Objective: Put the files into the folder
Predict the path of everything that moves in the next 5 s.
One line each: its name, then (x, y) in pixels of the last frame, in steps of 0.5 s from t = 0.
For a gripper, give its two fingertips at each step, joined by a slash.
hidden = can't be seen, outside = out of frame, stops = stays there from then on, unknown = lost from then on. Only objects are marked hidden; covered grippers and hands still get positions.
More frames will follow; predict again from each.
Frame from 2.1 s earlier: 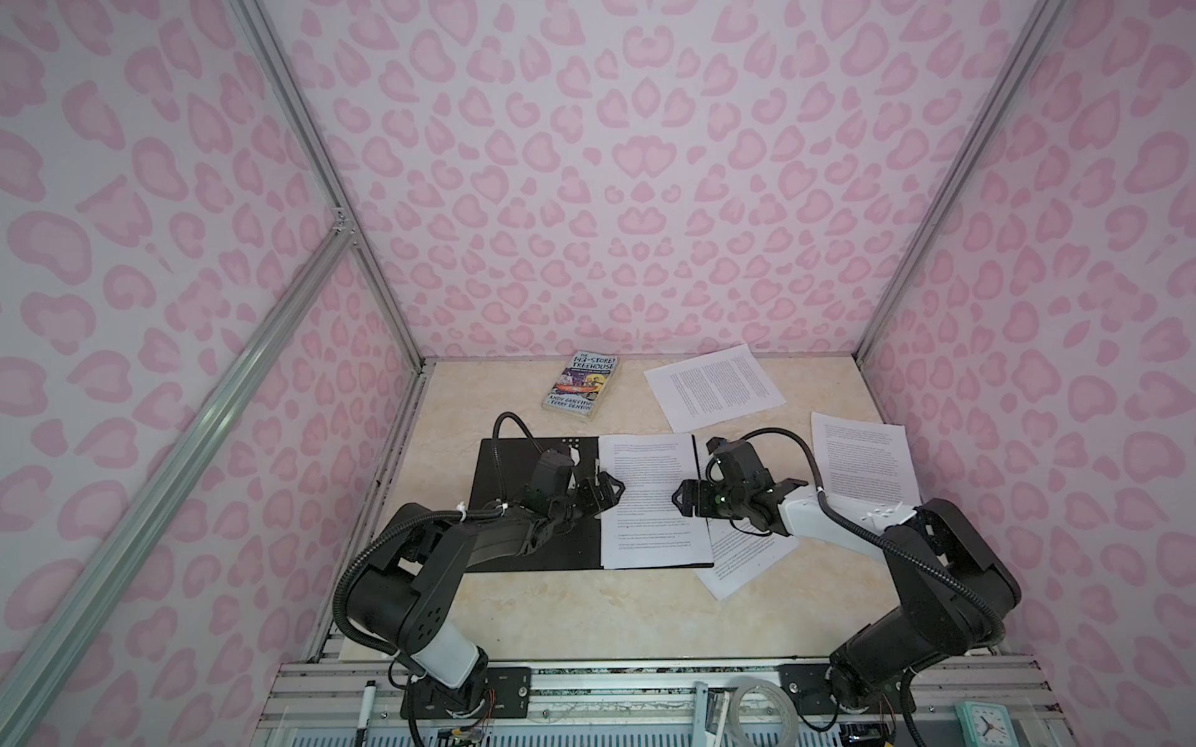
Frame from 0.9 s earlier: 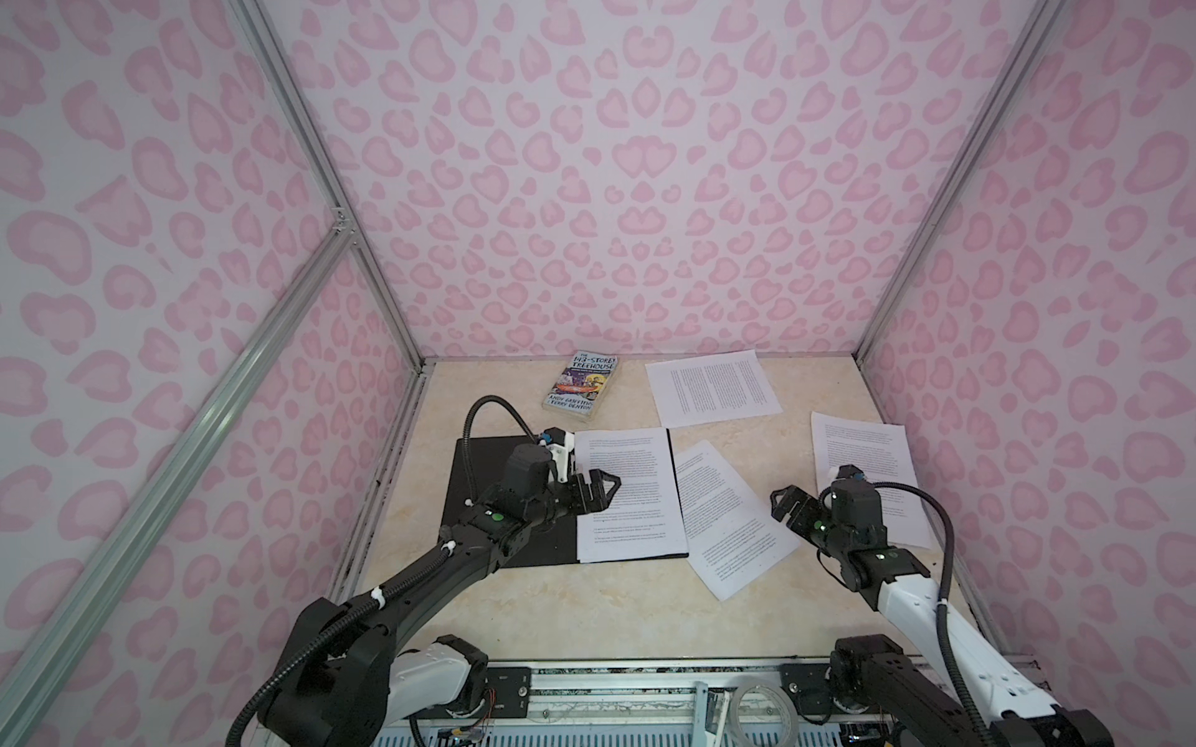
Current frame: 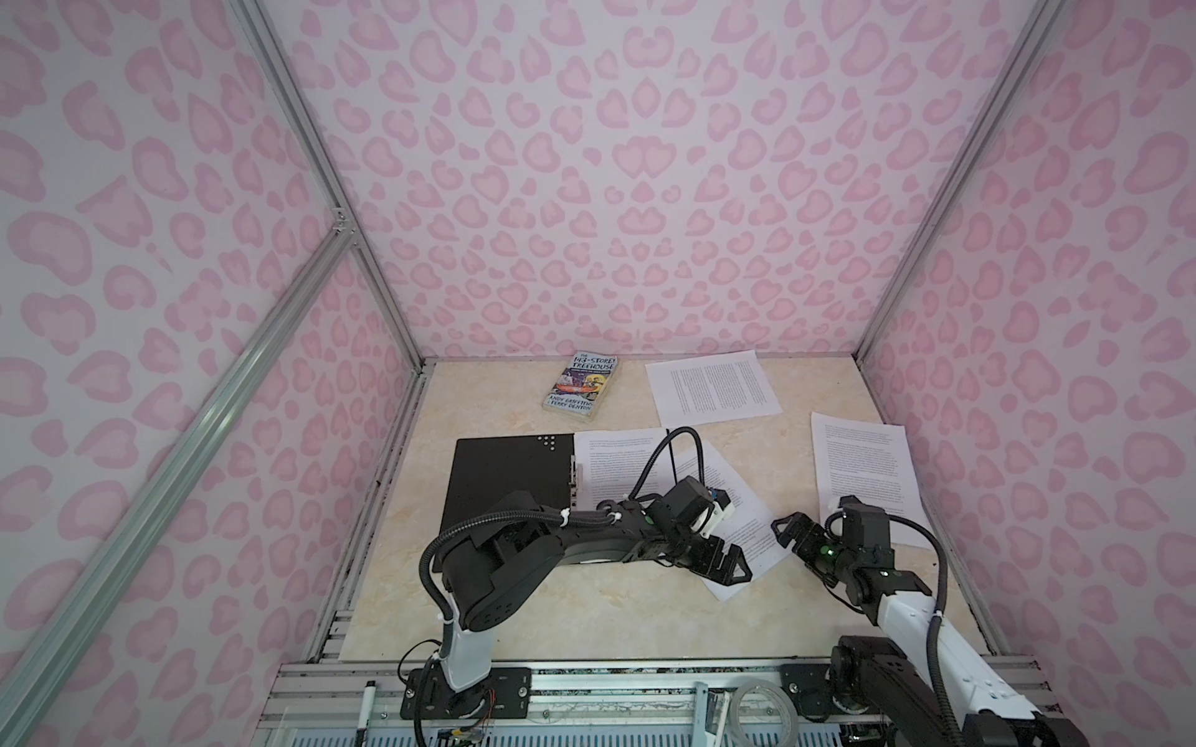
printed paper sheet: (723, 517) (723, 517) (721, 513) (721, 512) (726, 512) (734, 503) (742, 486) (725, 462) (705, 437) (672, 428) (664, 477)
robot's left gripper: (715, 564)/(752, 577) (723, 569)/(758, 582) (725, 568)/(759, 581) (724, 566)/(758, 577) (724, 566)/(757, 577) (726, 546)/(749, 571) (620, 489)/(659, 515) (563, 485)/(612, 488) (537, 486)/(587, 481) (543, 490)/(587, 481) (597, 519)/(625, 502)
robot's right gripper: (774, 524)/(804, 552) (764, 515)/(789, 541) (750, 513)/(771, 535) (731, 521)/(752, 538) (738, 525)/(758, 537) (765, 514)/(767, 515) (788, 487)/(790, 488) (779, 469)/(780, 469) (710, 407)/(711, 407) (691, 400)/(692, 401) (704, 478)/(705, 478)

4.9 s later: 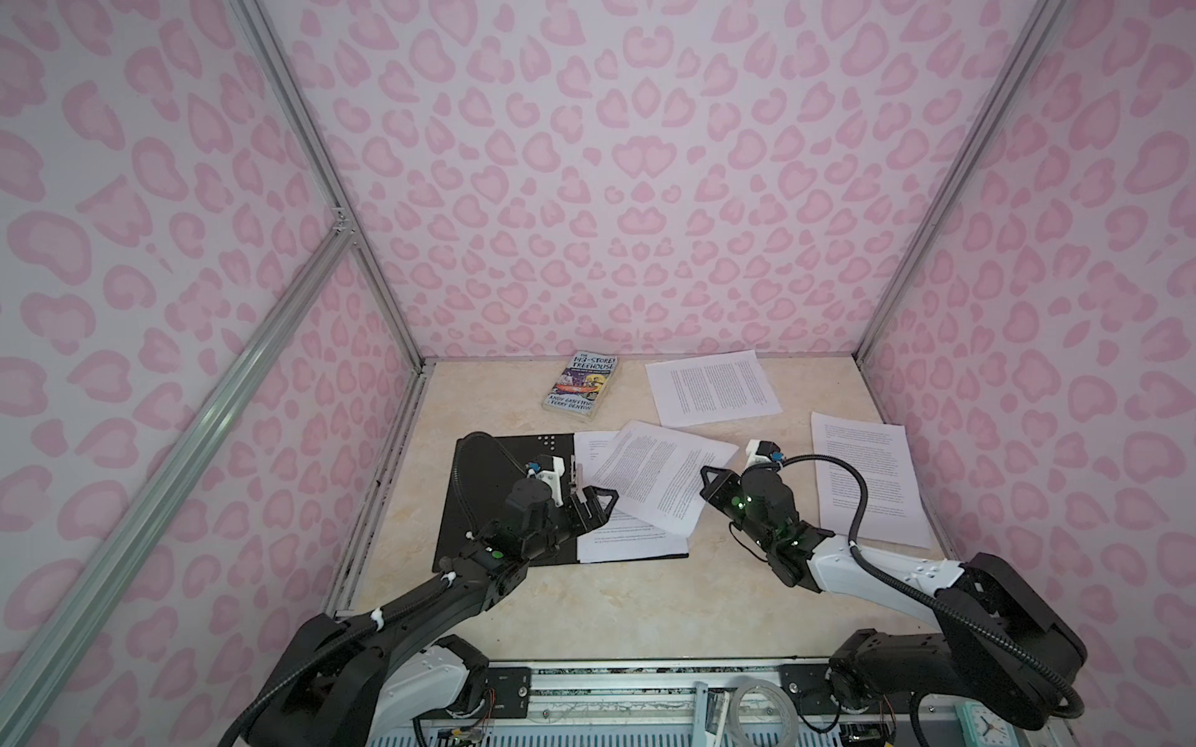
robot's left gripper: (586, 507)/(617, 493) (634, 541)/(655, 521) (649, 541)/(660, 527) (650, 518)/(651, 518) (650, 511)/(651, 511) (642, 523)/(643, 523) (651, 519)/(651, 519) (649, 509)/(650, 509) (645, 505)/(645, 504) (630, 511)/(633, 508) (594, 512)/(601, 506)
robot's right gripper: (704, 468)/(704, 469) (707, 479)/(708, 480) (701, 487)/(701, 487) (705, 476)/(721, 493) (753, 464)/(788, 484) (718, 463)/(747, 480) (704, 479)/(731, 494) (701, 479)/(724, 494) (698, 480)/(719, 495) (695, 483)/(716, 497) (689, 484)/(711, 497)

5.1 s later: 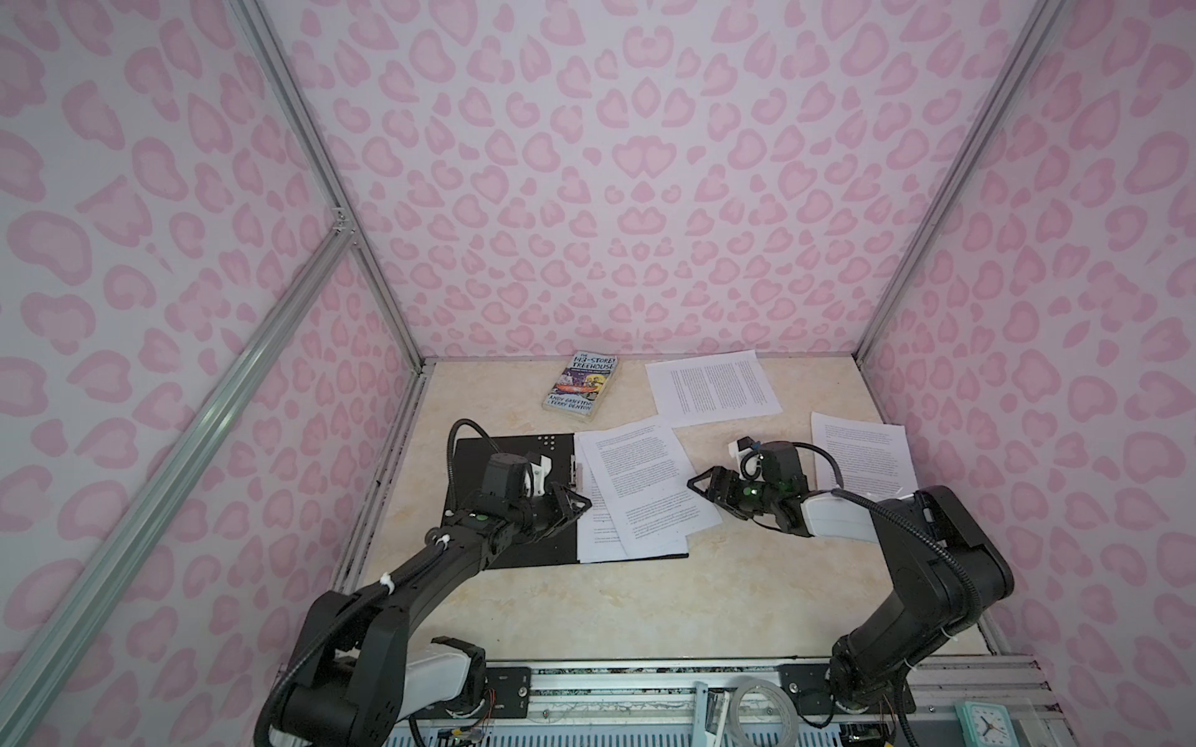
printed paper sheet: (648, 480) (643, 481) (632, 484) (632, 484) (631, 484) (628, 484) (628, 486) stops
robot's left gripper: (582, 509)/(590, 502) (542, 513)/(571, 493) stops
robot's right gripper: (689, 484)/(710, 497) (676, 491)/(702, 499) (674, 491)/(700, 494) (668, 490)/(685, 493) (673, 491)/(684, 496) (673, 488)/(681, 493) (670, 489)/(676, 493) (668, 491)/(671, 493) (674, 496)/(675, 496) (670, 503)/(671, 504) (672, 494)/(685, 499)

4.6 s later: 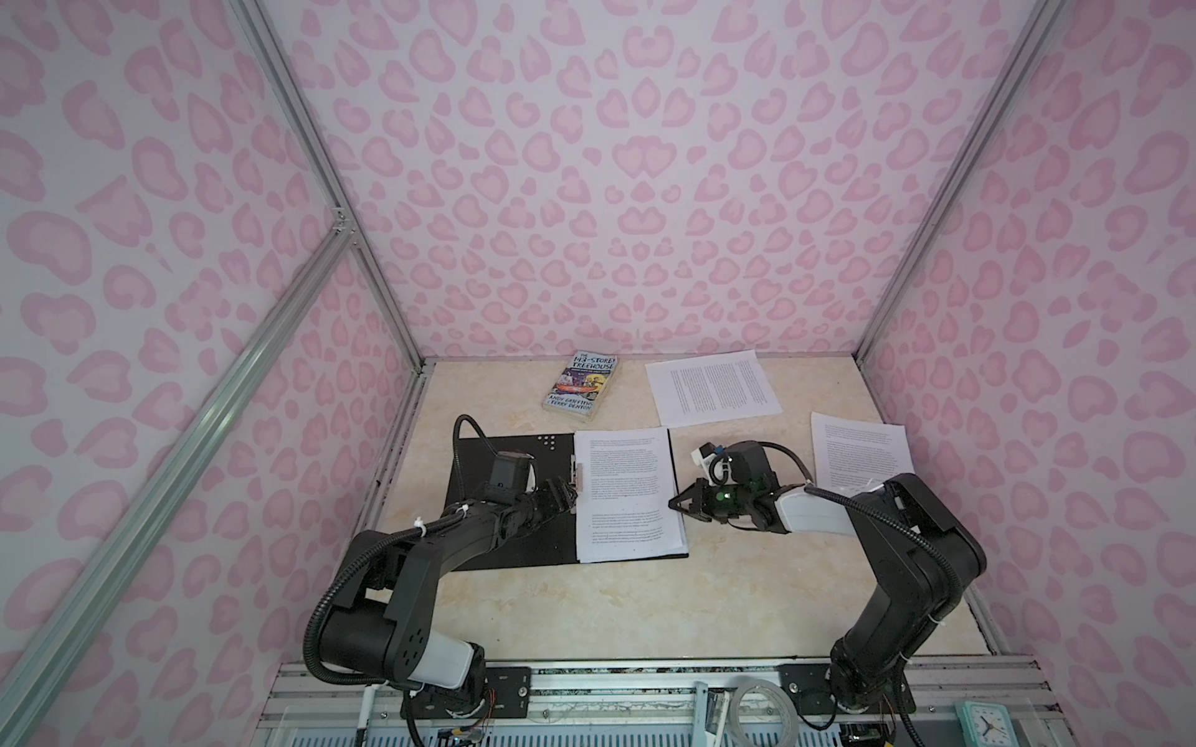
printed paper sheet: (867, 478) (867, 478) (867, 478) (861, 478) (829, 490) (788, 506) (784, 503) (781, 505) (751, 493) (722, 480) (654, 486)
robot's left gripper: (551, 509)/(576, 493) (550, 508)/(576, 491) (559, 496)/(593, 486) (616, 508)/(644, 509) (622, 513)/(651, 514) (660, 521)/(691, 526) (715, 518)/(749, 520) (734, 507)/(765, 506) (752, 504)/(752, 503) (712, 486)/(713, 486) (604, 462)/(605, 462)
robot's right gripper: (670, 503)/(670, 504) (677, 485)/(702, 491) (807, 460)/(848, 487) (805, 469)/(838, 497) (746, 483)/(777, 502) (764, 475)/(796, 499) (765, 484)/(792, 510) (763, 487)/(789, 513) (761, 485)/(787, 512) (780, 478)/(809, 502) (764, 482)/(794, 504)

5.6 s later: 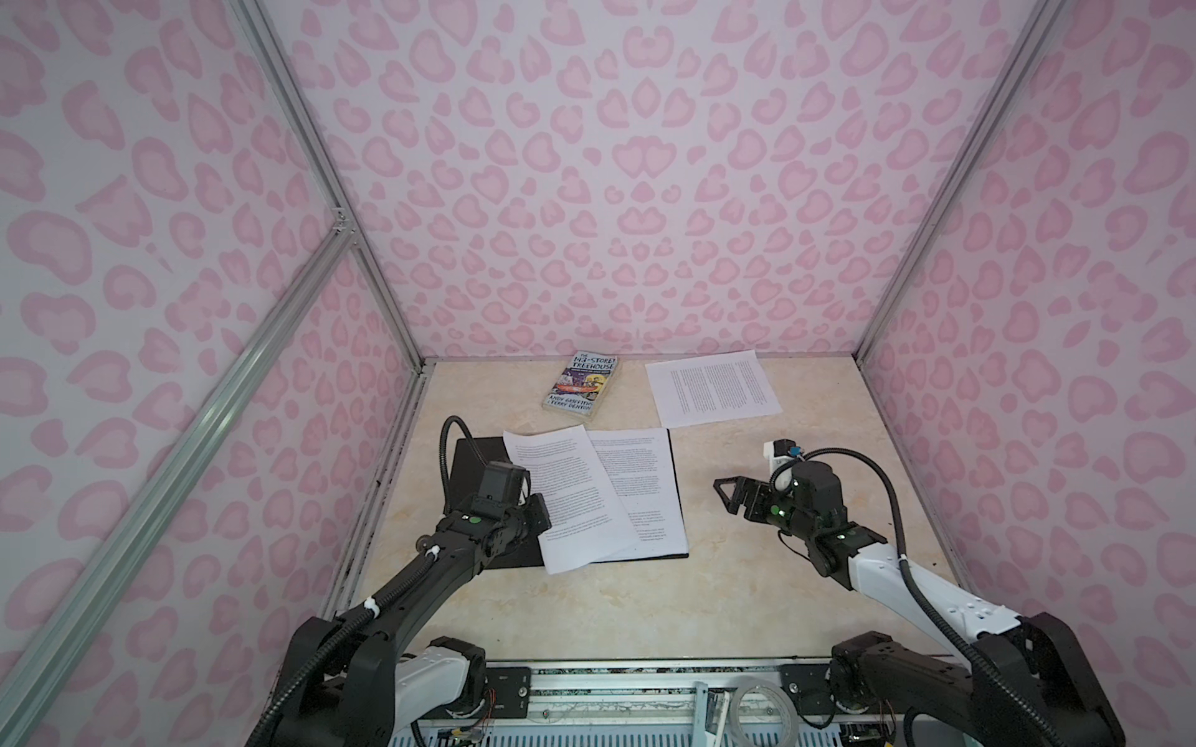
printed paper sheet: (570, 497) (568, 497) (566, 497) (572, 494) (591, 489) (609, 483) (619, 485) (623, 488) stops
robot's left gripper: (542, 514)/(542, 513) (534, 524)/(534, 524) (536, 523)/(536, 523) (536, 523)/(537, 523) (536, 522)/(537, 521) (509, 512)/(549, 494) stops
robot's right gripper: (715, 483)/(746, 490) (610, 487)/(641, 481) (584, 486)/(611, 481) (585, 485)/(597, 484) (588, 482)/(589, 482) (626, 469)/(627, 469) (661, 479)/(662, 479) (654, 480)/(655, 481) (649, 483)/(651, 483) (649, 487)/(659, 490) (680, 449)/(704, 458)

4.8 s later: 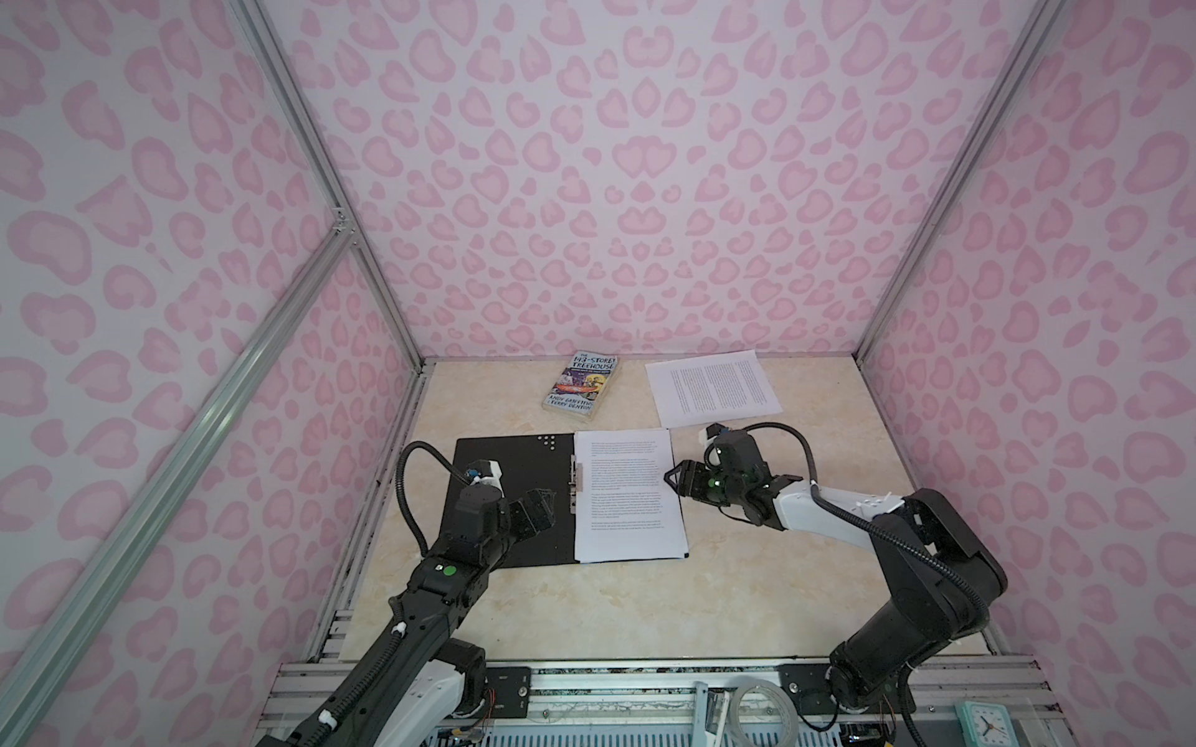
printed paper sheet: (712, 388) (711, 389) (710, 390) (733, 394) (753, 413) (755, 431) (771, 501) stops
robot's left gripper: (509, 508)/(550, 492) (511, 508)/(551, 492) (513, 508)/(553, 493) (513, 508)/(553, 493) (527, 503)/(564, 491) (572, 498)/(601, 497) (596, 508)/(623, 513) (681, 522)/(717, 531) (699, 518)/(738, 528) (710, 521)/(745, 525) (719, 527)/(748, 523)
robot's right gripper: (666, 476)/(687, 483) (690, 407)/(714, 416) (672, 396)/(695, 404) (699, 403)/(721, 414) (725, 407)/(749, 420) (722, 422)/(744, 436) (743, 493)/(766, 509) (777, 498)/(803, 517) (780, 503)/(806, 523) (775, 497)/(799, 518) (773, 497)/(797, 517)

